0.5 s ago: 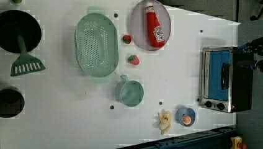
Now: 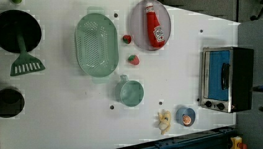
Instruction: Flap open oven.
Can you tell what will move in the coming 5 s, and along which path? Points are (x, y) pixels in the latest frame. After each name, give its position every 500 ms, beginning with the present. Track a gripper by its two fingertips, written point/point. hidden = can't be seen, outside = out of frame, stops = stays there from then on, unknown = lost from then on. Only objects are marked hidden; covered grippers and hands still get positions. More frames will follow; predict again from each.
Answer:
blue oven door with black handle: (219, 76) (219, 76) (219, 76) (219, 76) (219, 76) (219, 76) (219, 76) (218, 76) (217, 76) (212, 75) (204, 75)
robot gripper: (252, 89)/(259, 109) (249, 86)/(253, 100) (246, 83)/(248, 92) (242, 81)/(242, 83) (238, 80)/(238, 82) (234, 80)/(234, 82) (227, 78)/(227, 80) (225, 77)/(225, 79) (220, 77)/(220, 79) (211, 76)/(211, 78) (199, 76)/(199, 78)

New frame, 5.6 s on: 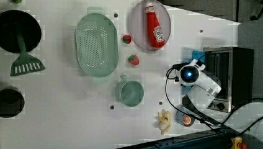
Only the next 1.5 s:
robot gripper: (187, 76)/(187, 78) (189, 74)/(189, 76) (199, 67)/(200, 69) (240, 72)/(241, 75)

